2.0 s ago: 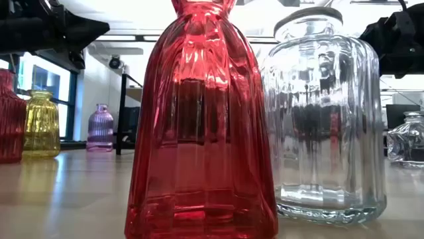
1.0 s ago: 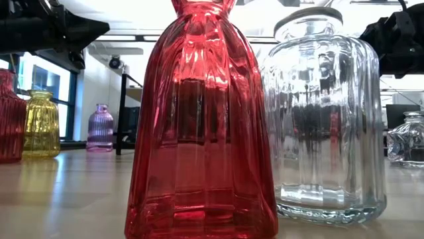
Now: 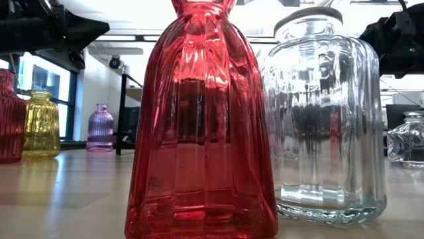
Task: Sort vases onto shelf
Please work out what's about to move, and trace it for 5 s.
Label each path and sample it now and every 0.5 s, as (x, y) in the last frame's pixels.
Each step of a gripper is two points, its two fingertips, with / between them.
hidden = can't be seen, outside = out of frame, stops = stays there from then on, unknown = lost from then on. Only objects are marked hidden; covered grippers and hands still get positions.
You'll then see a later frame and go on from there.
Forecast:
robot's left gripper: (110, 27)/(110, 27) (110, 27)/(110, 27) (111, 30)/(111, 30) (112, 34)/(112, 34) (107, 13)/(107, 13) outside outside (184, 4)/(184, 4) (202, 27)/(201, 26) (209, 45)/(206, 42) (214, 63)/(209, 63)

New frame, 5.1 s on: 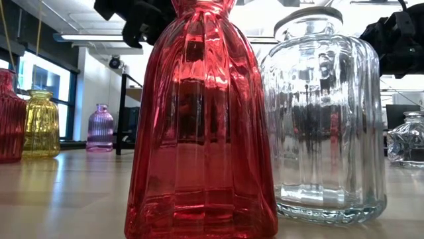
robot's left gripper: (216, 65)/(211, 64) (216, 49)/(212, 47) (187, 43)/(183, 41) (105, 45)/(97, 35) (24, 47)/(9, 34) (17, 46)/(1, 33) outside (9, 61)/outside (3, 60)/outside outside outside

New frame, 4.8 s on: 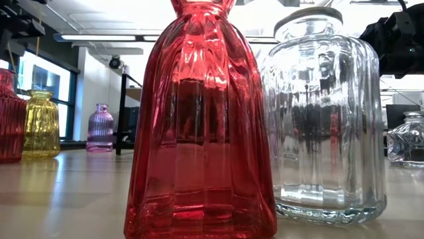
pink ribbed bottle vase: (5, 118) (6, 118) (6, 118) (5, 119) (1, 112) (3, 87) (70, 64) (115, 54) (142, 56) (160, 62) (164, 70)
robot's left gripper: outside (8, 72)/outside (3, 83)/outside outside outside outside (70, 15)/(69, 14) (111, 24)/(110, 24) (132, 22)/(132, 22) (149, 29)/(149, 29) (152, 39)/(152, 39)

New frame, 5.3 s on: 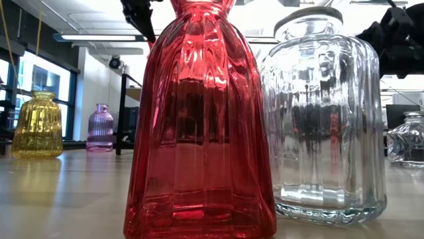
pink ribbed bottle vase: (167, 76) (167, 76) hidden hidden hidden hidden hidden (165, 86) hidden hidden hidden
robot's left gripper: (153, 42)/(154, 42) (153, 42)/(153, 41) (154, 48)/(154, 48) (153, 55)/(153, 55) (153, 55)/(153, 55) (153, 55)/(154, 54) (153, 55)/(154, 54) (157, 56)/(158, 55) (159, 57)/(160, 57) (162, 56)/(164, 56) (166, 40)/(167, 40)
robot's right gripper: (330, 49)/(320, 73) (329, 41)/(320, 69) (321, 51)/(318, 77) (319, 61)/(319, 85) stops

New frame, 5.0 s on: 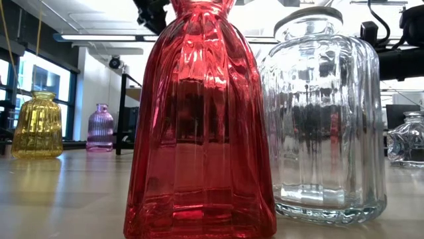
robot's left gripper: (166, 40)/(167, 40) (160, 25)/(162, 23) outside outside (228, 10)/(227, 2) (235, 48)/(234, 40) (231, 64)/(231, 59) (229, 78)/(229, 75) (226, 78)/(227, 75) (229, 81)/(230, 77) (231, 86)/(232, 83)

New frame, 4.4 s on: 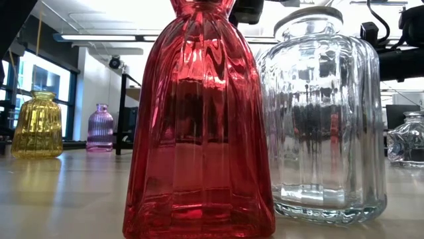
robot's left gripper: (228, 81)/(230, 77) (230, 87)/(231, 84) (231, 89)/(233, 86) (231, 100)/(233, 96) (231, 99)/(231, 98) (216, 95)/(216, 95) (198, 74)/(198, 74) (201, 30)/(200, 30) (199, 40)/(199, 40) (191, 50)/(191, 50) (190, 54)/(189, 54)

